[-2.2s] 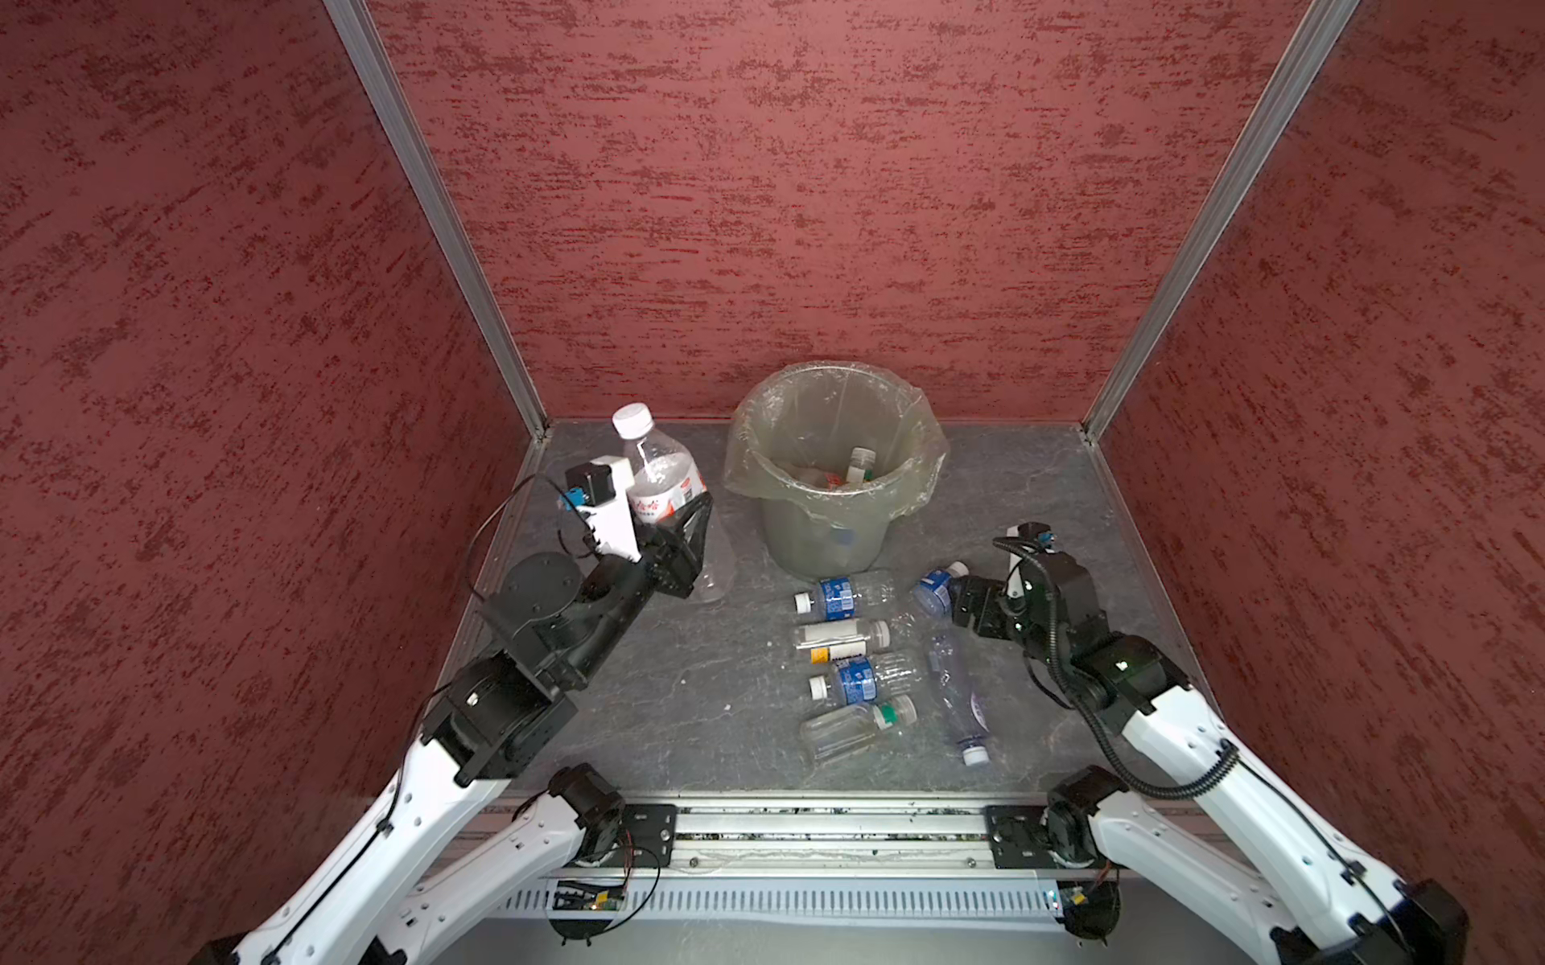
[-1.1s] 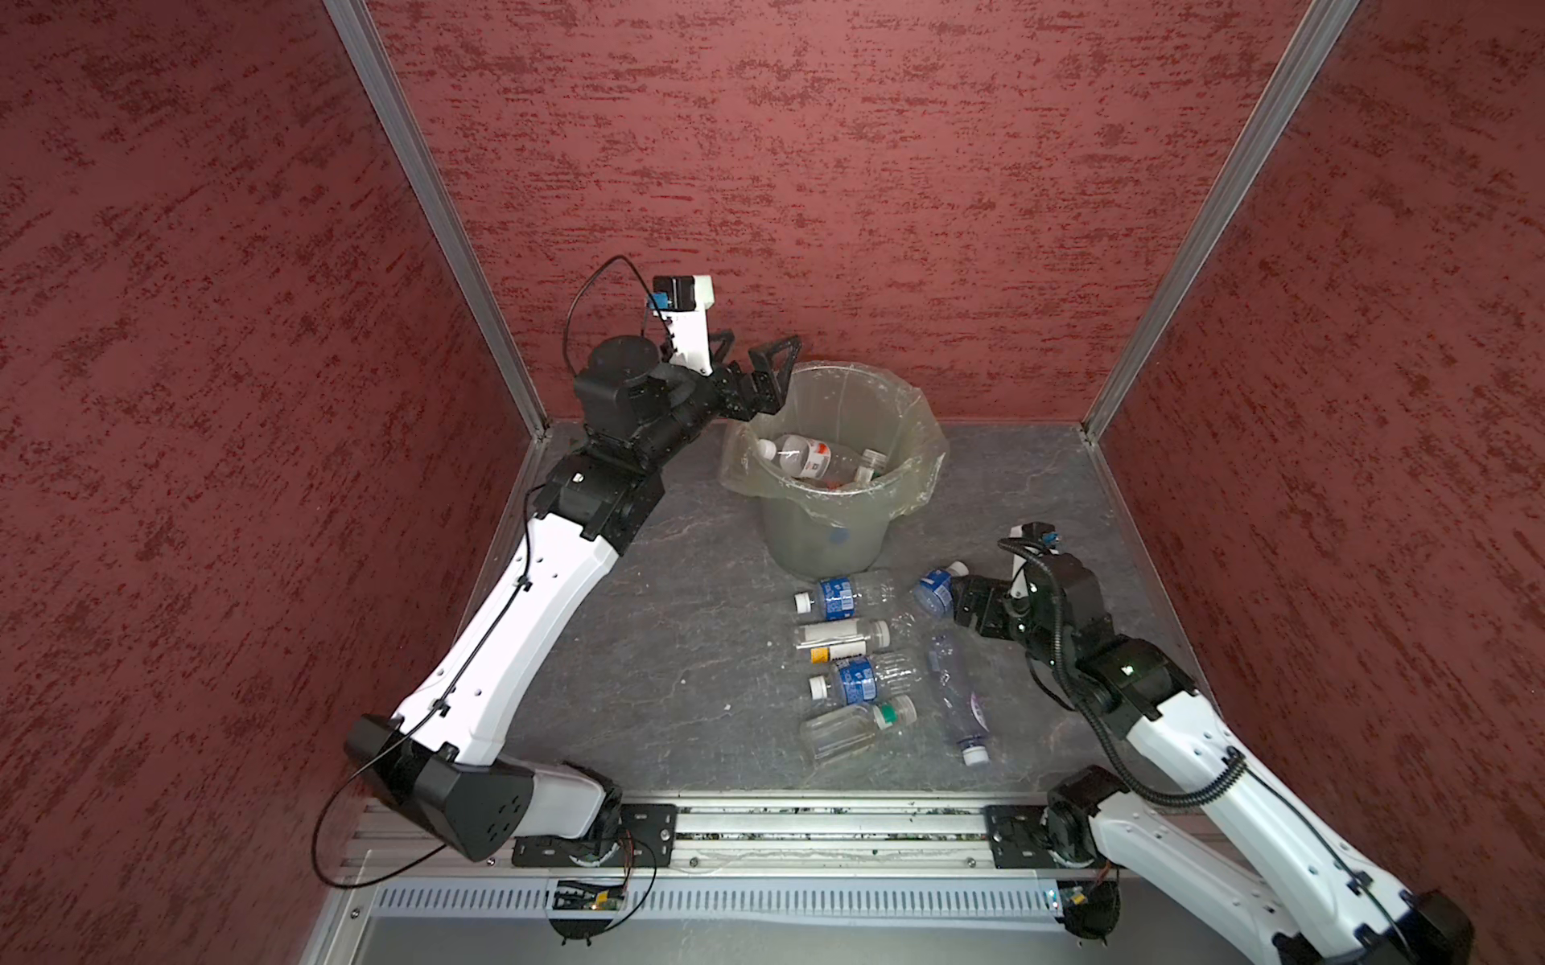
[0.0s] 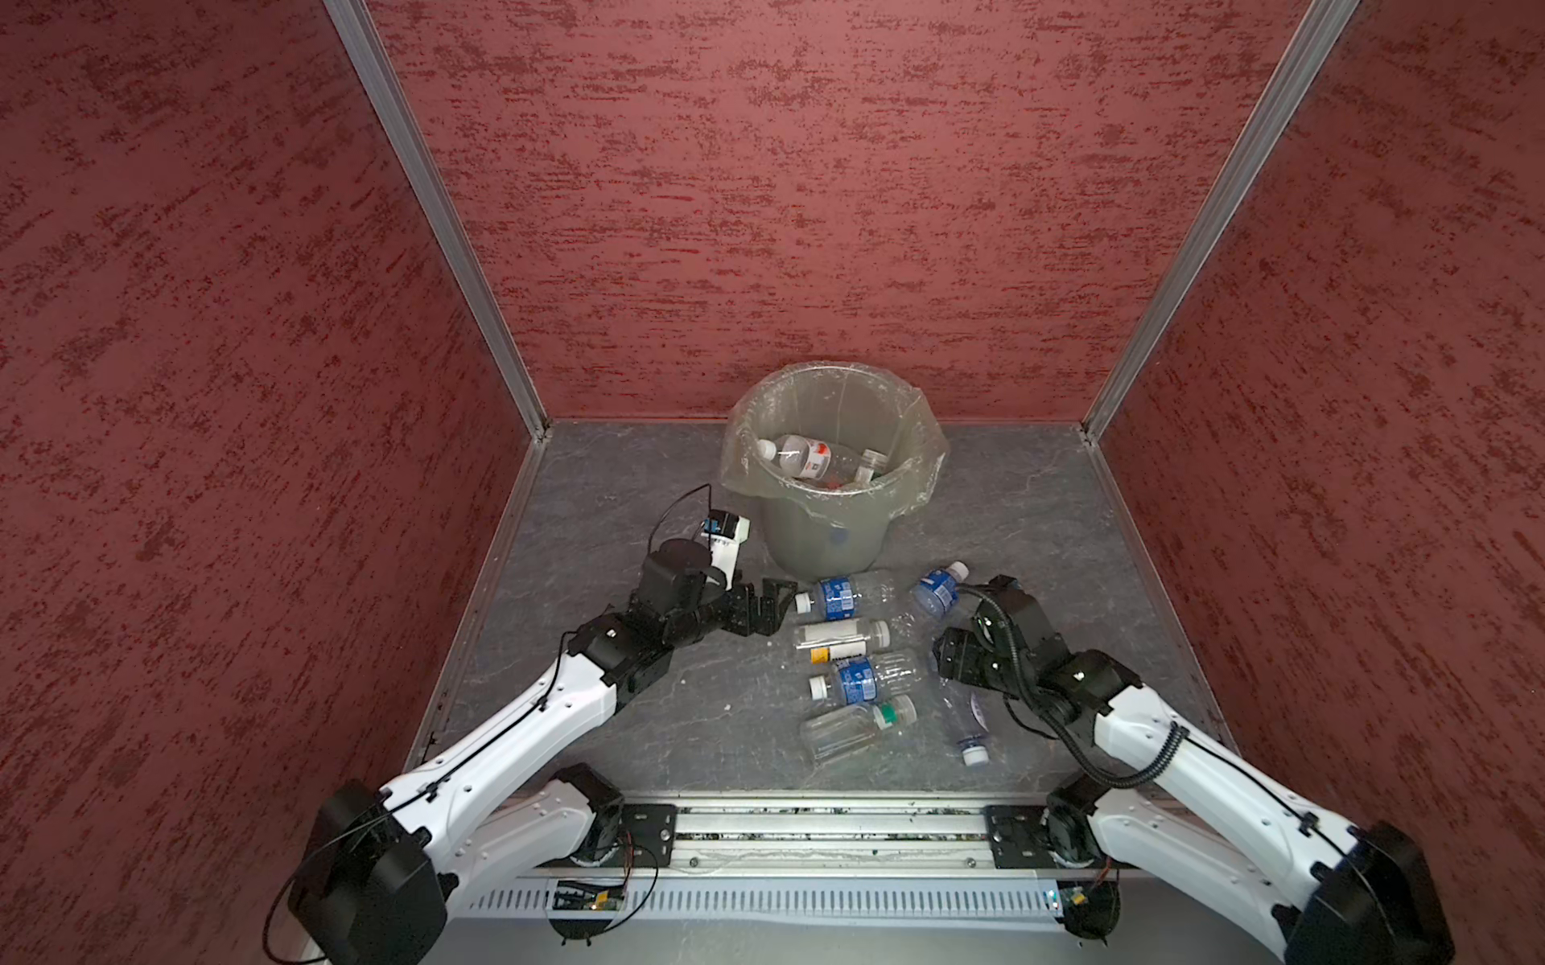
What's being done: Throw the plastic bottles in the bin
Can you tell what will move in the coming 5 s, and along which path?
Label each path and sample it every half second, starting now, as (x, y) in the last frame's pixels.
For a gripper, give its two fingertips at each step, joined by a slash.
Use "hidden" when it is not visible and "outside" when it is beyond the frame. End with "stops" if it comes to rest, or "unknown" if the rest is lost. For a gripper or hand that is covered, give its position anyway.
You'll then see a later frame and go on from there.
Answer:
unlabelled purple-tinted bottle: (956, 695) (956, 695) (956, 700) (956, 700) (958, 697) (960, 695) (969, 663) (980, 622) (978, 581) (932, 463) (857, 422)
robot's left gripper: (744, 575)/(796, 589) (751, 585)/(802, 598) (751, 600)/(799, 609) (748, 598)/(794, 604) (744, 601)/(790, 603) (743, 606)/(789, 606) (748, 605)/(792, 605) (758, 605)/(801, 608) stops
robot's right gripper: (933, 648)/(981, 658) (929, 664)/(975, 671) (928, 678)/(970, 682) (932, 689)/(968, 691) (928, 690)/(969, 695) (935, 685)/(964, 687) (947, 650)/(973, 654) (962, 592)/(989, 594) (958, 557)/(985, 556) (909, 442)/(941, 441) (831, 319)/(895, 322)

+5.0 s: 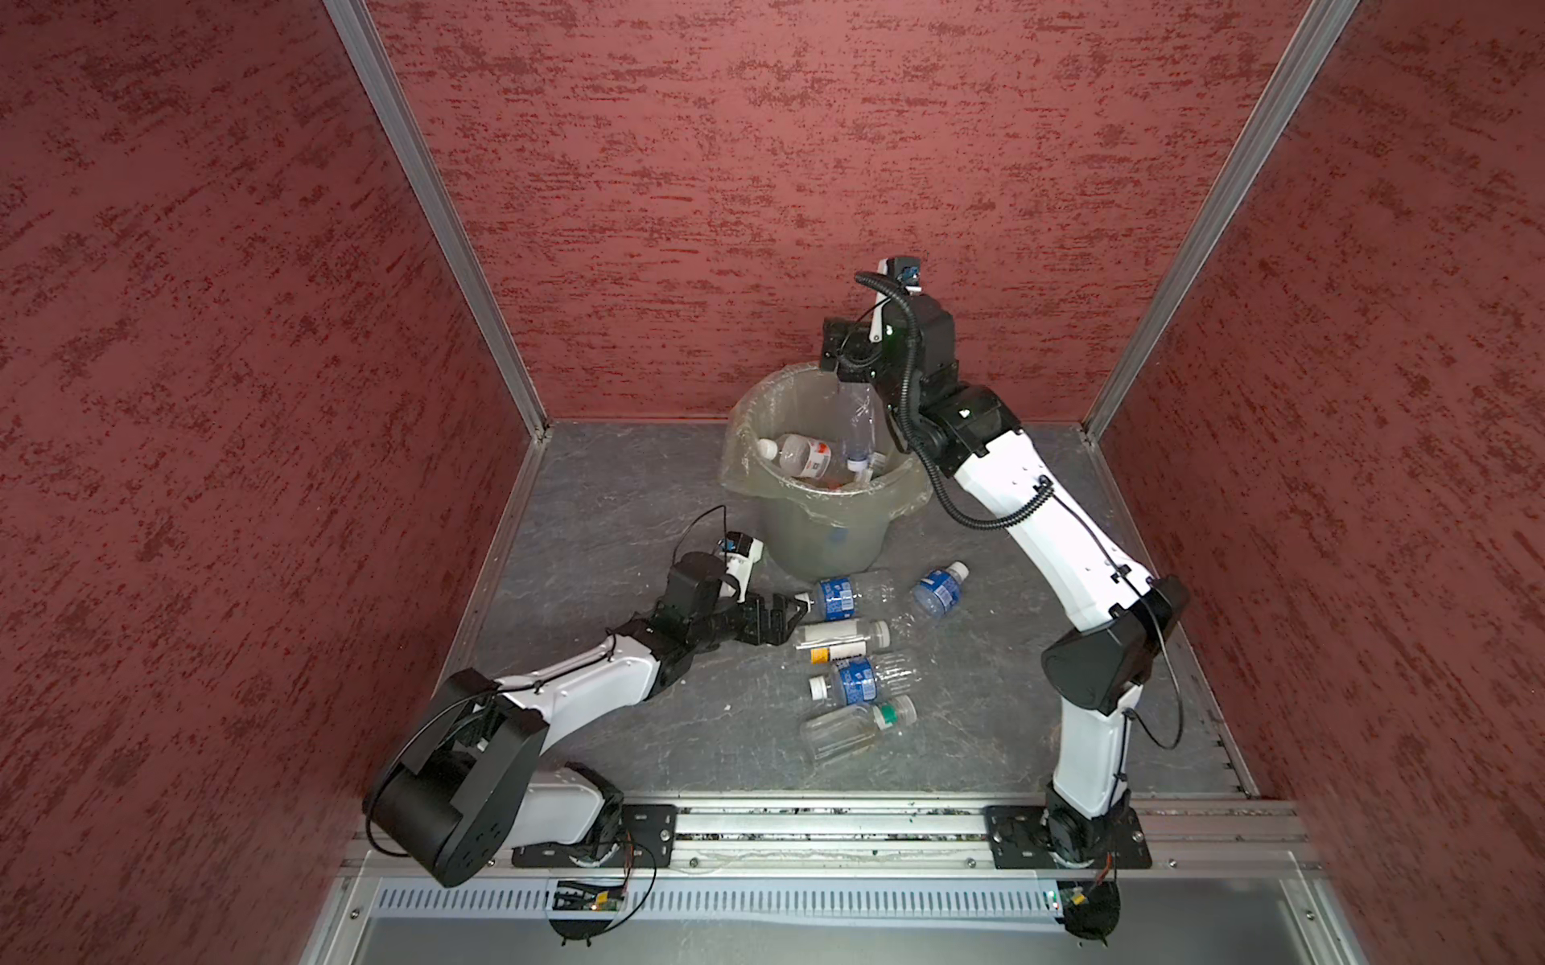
unlabelled purple-tinted bottle: (857, 422) (833, 443) (818, 456) stops
robot's left gripper: (761, 599)/(806, 608) (764, 599)/(809, 609) (768, 600)/(813, 613) (772, 602)/(819, 619) (796, 616)/(845, 652) (819, 654)/(864, 703) (840, 682)/(877, 734) (835, 700)/(867, 750) (827, 715)/(856, 764) stops
robot's right gripper: (831, 319)/(895, 321) (882, 349)/(952, 352) (927, 447)/(995, 456) (950, 504)/(1011, 524) (941, 556)/(1001, 572) (966, 579)/(1028, 595) stops

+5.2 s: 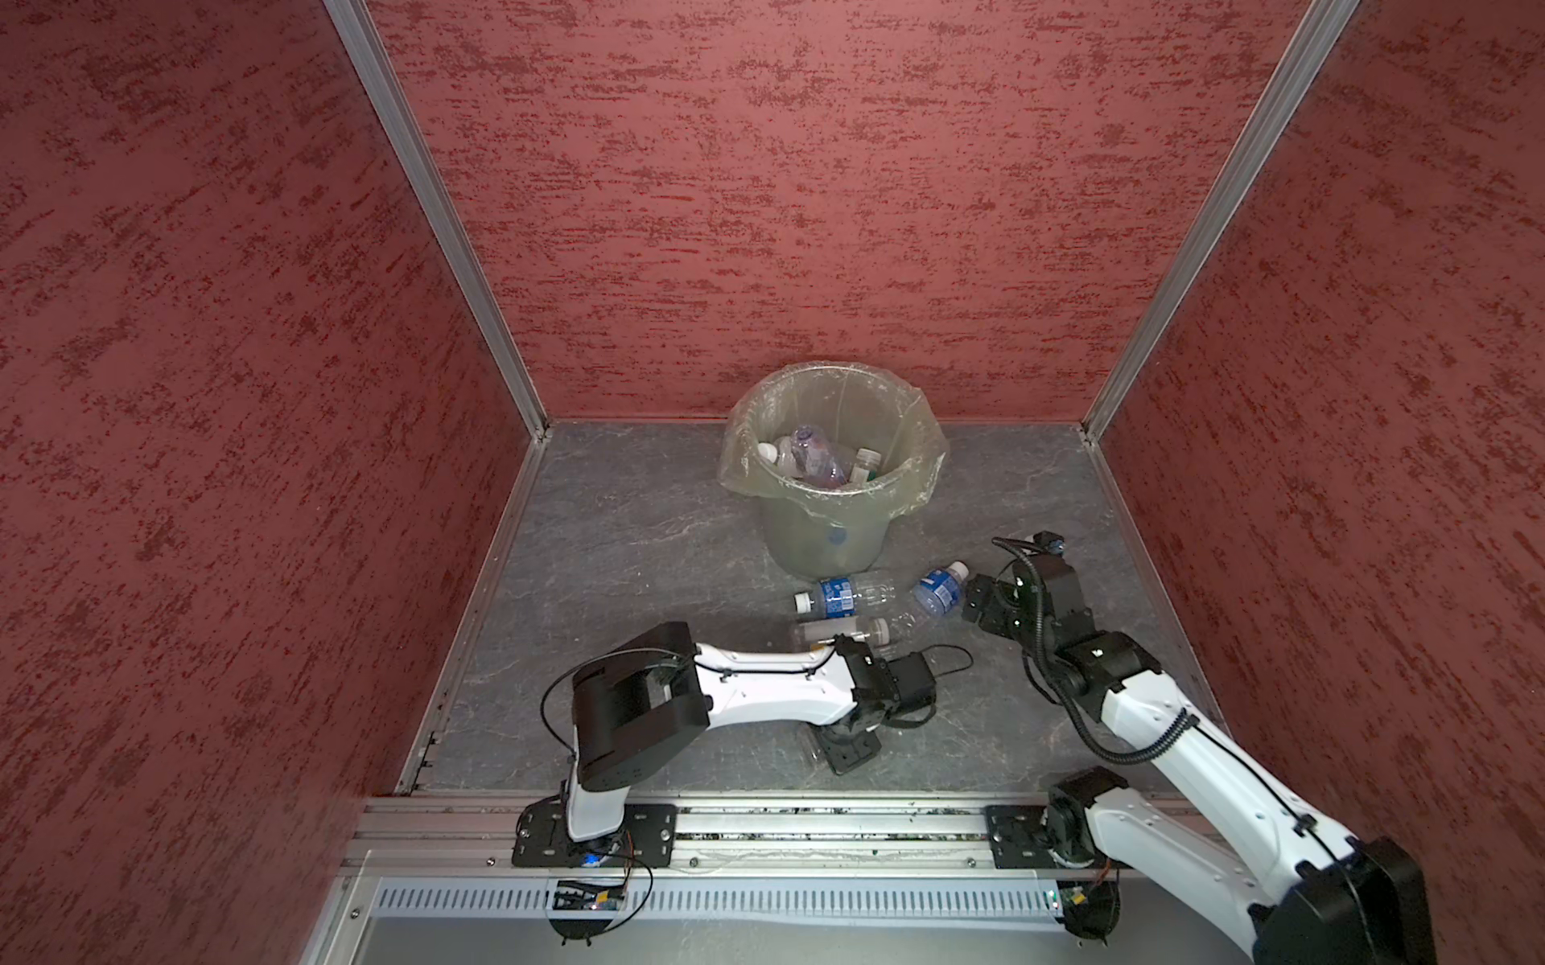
green-label clear bottle: (857, 729) (854, 711) (814, 670) (751, 621) (720, 571) (800, 429) (868, 455) (842, 478) stops
robot's left gripper: (823, 720)/(843, 760) (823, 703)/(843, 739) (802, 664)/(827, 697) (734, 610)/(770, 633) (707, 597)/(745, 616) (794, 373)/(841, 386) (806, 392)/(865, 405) (768, 428)/(831, 448) (764, 516)/(823, 543) (789, 563)/(843, 600) (796, 588)/(846, 629)
robot's right gripper: (969, 585)/(1025, 602) (969, 585)/(1025, 602) (970, 585)/(1026, 602) (970, 585)/(1026, 602) (970, 585)/(1026, 602) (970, 582)/(1025, 600) (973, 574)/(1029, 592) (956, 582)/(1008, 598) (944, 577)/(991, 593) (931, 576)/(978, 593) (914, 579)/(961, 595)

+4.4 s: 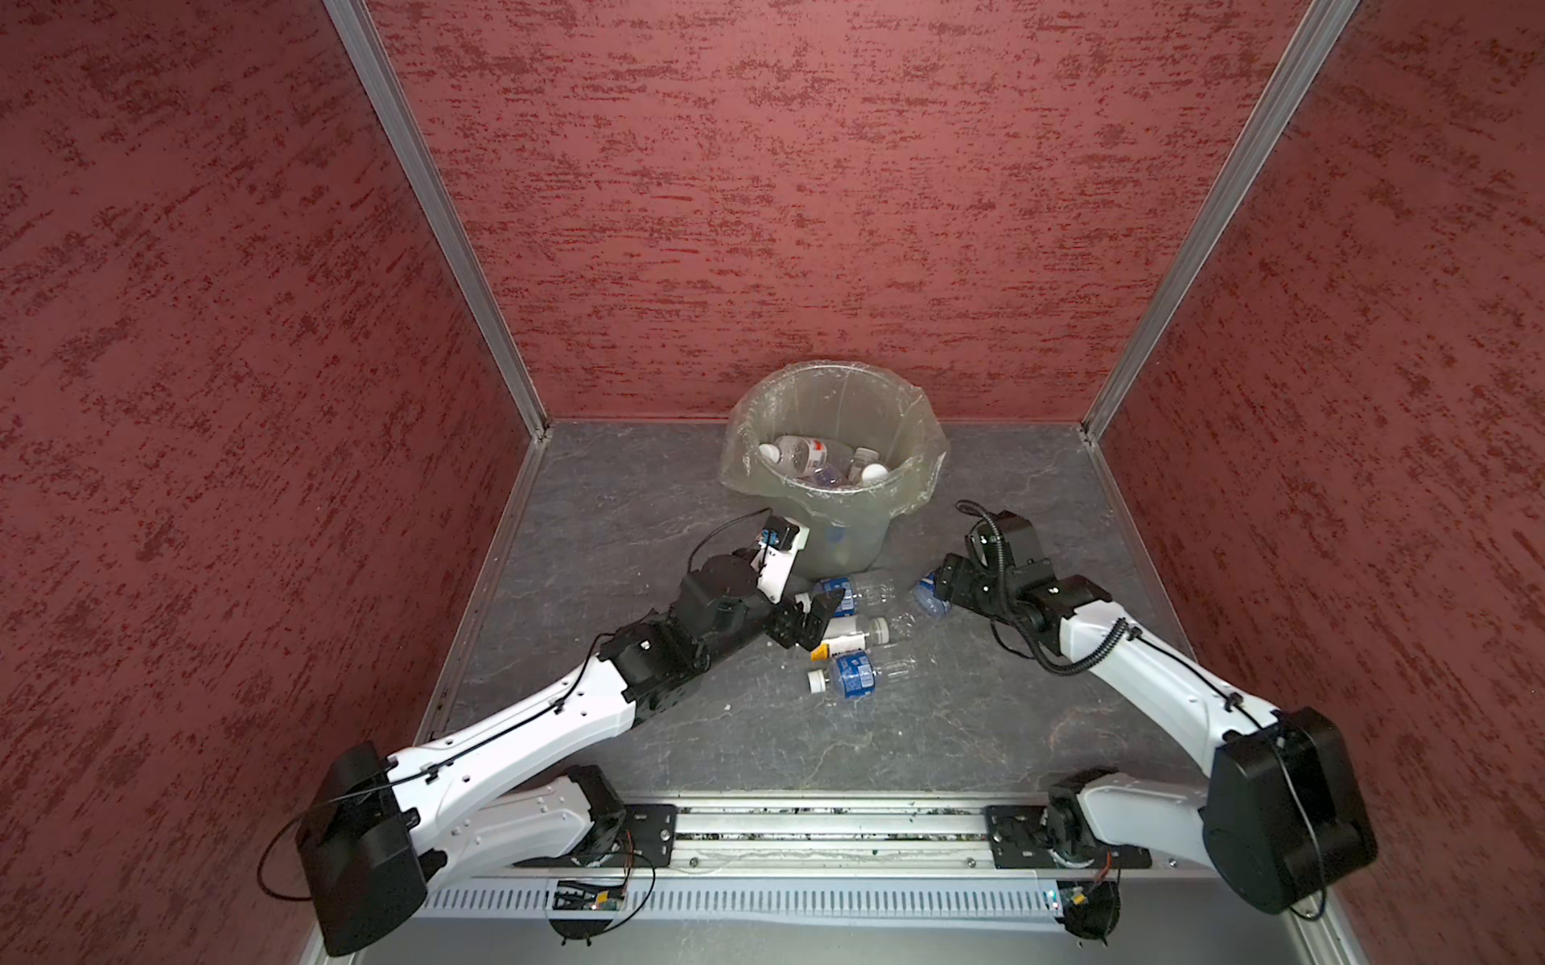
blue-label bottle: (927, 598) (927, 598) (929, 598) (937, 601) (949, 603) (959, 602) (962, 601) (966, 598) (976, 589) (990, 577) (984, 565)
robot's left gripper: (787, 557)/(842, 592) (797, 586)/(847, 627) (797, 588)/(847, 628) (797, 589)/(847, 629) (797, 591)/(847, 631) (796, 592)/(846, 632) (793, 591)/(843, 630) (792, 590)/(843, 629) (782, 582)/(833, 613) (773, 581)/(824, 607) (764, 579)/(815, 602)
robot's right gripper: (935, 575)/(981, 592) (914, 576)/(961, 591) (913, 584)/(959, 601) (917, 587)/(959, 602) (926, 596)/(971, 605) (936, 599)/(979, 605) (937, 605)/(981, 610) (941, 604)/(976, 608) (952, 588)/(988, 593) (970, 571)/(1006, 578) (954, 563)/(989, 563)

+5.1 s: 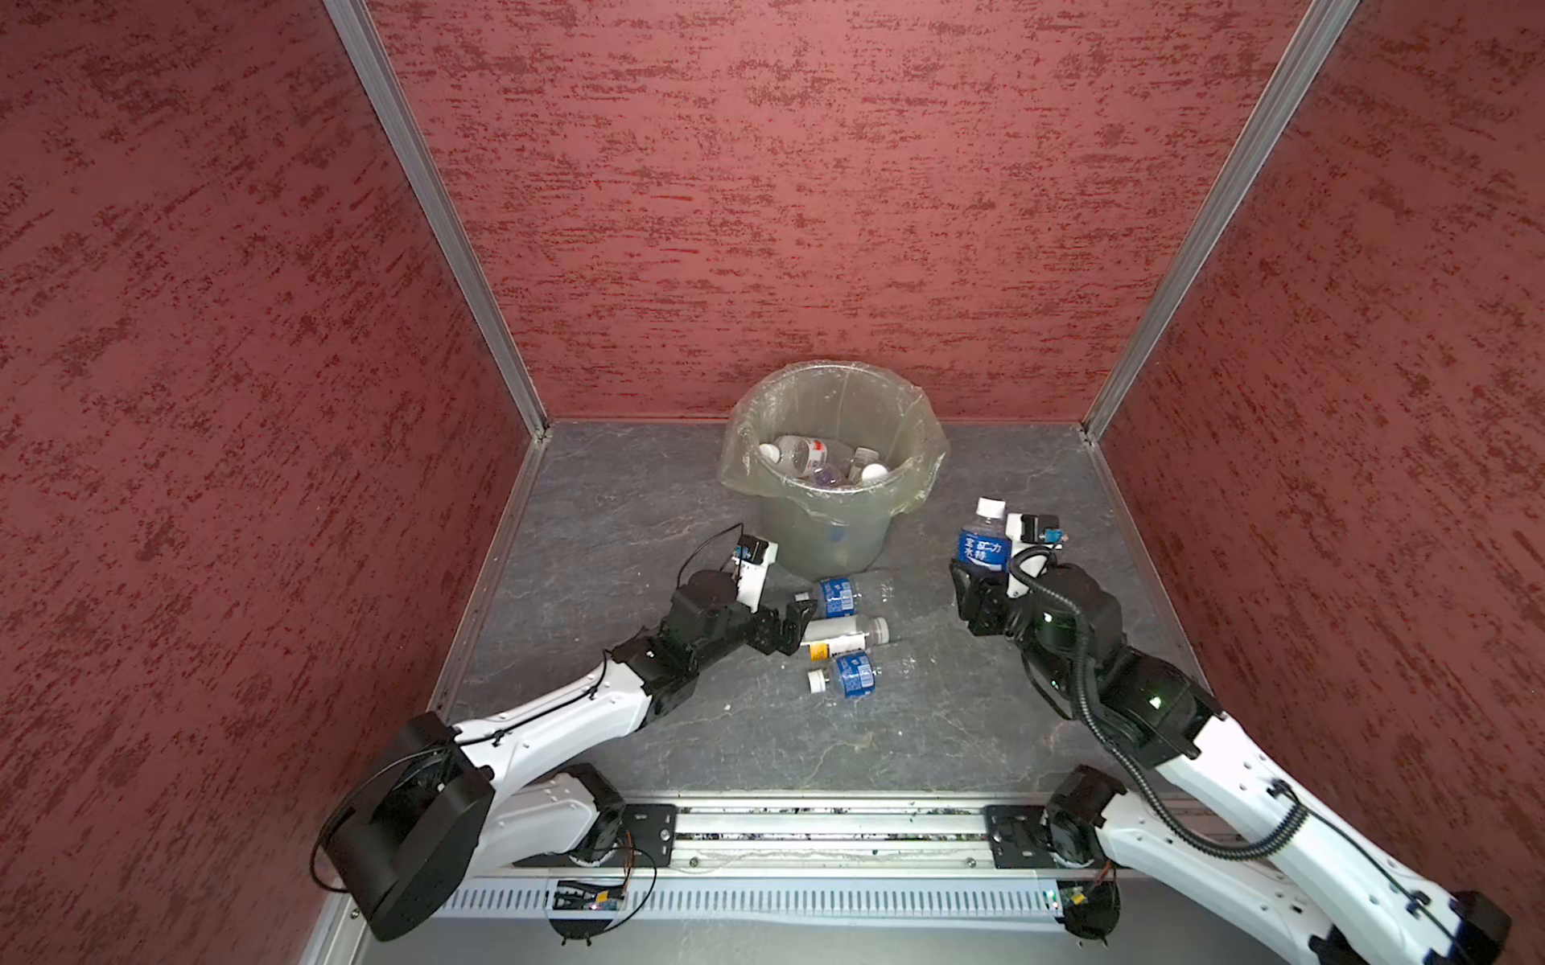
blue-label bottle: (982, 562) (946, 537) (893, 461) (858, 430) (876, 451) stops
robot's left gripper: (765, 581)/(815, 605) (768, 585)/(818, 610) (771, 586)/(820, 611) (772, 587)/(820, 612) (790, 595)/(837, 626) (830, 599)/(875, 643) (852, 622)/(892, 671) (871, 633)/(906, 681) (852, 651)/(882, 698) (862, 665)/(889, 713) (860, 671)/(883, 717)
robot's right gripper: (952, 563)/(988, 562) (926, 561)/(964, 554) (879, 383)/(924, 382) (852, 338)/(922, 338) (933, 408)/(1005, 413) (975, 521)/(1041, 532) (982, 548)/(1044, 564) stops

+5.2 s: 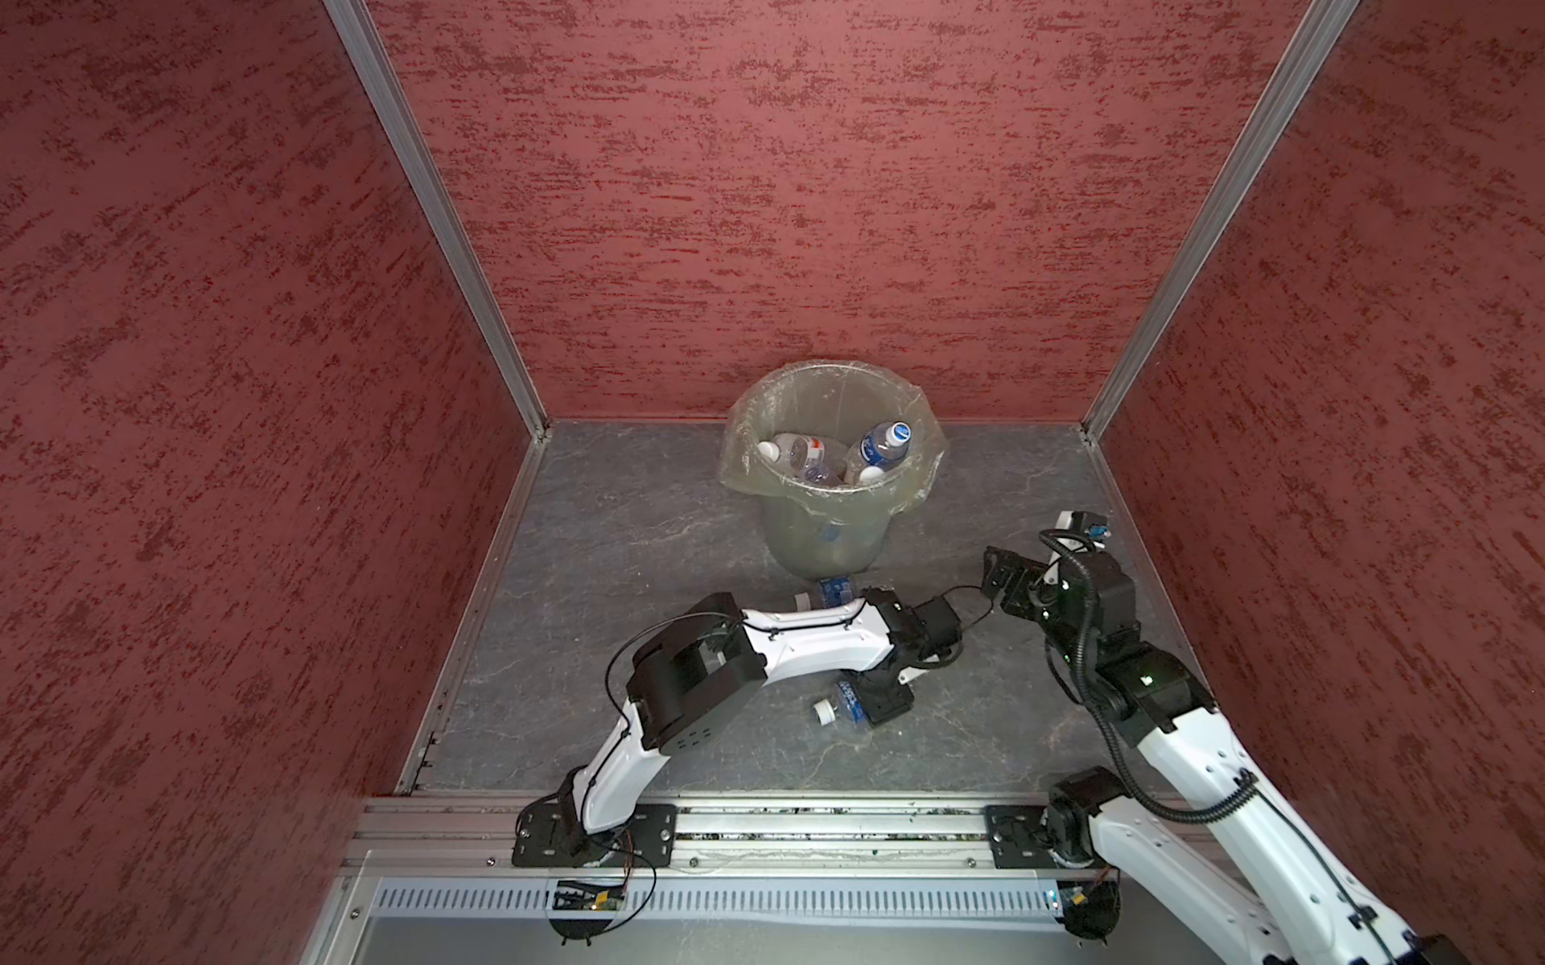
blue-label bottle: (869, 695) (868, 689) (863, 671) (844, 638) (785, 620) (722, 608) (756, 410) (835, 456) stops
robot's left gripper: (860, 679)/(880, 717) (865, 678)/(882, 710) (867, 647)/(887, 679) (844, 618)/(869, 649) (778, 590)/(813, 615) (721, 578)/(762, 599) (747, 400)/(788, 412) (784, 360)/(847, 374) (755, 388)/(821, 404) (731, 483)/(791, 495) (755, 548)/(810, 566)
robot's right gripper: (988, 551)/(1049, 568) (992, 549)/(1052, 567) (994, 549)/(1054, 567) (994, 549)/(1055, 567) (992, 550)/(1052, 568) (988, 551)/(1048, 569) (987, 551)/(1046, 568) (992, 542)/(1051, 559) (950, 558)/(1005, 567) (878, 575)/(933, 565) (892, 582)/(951, 574)

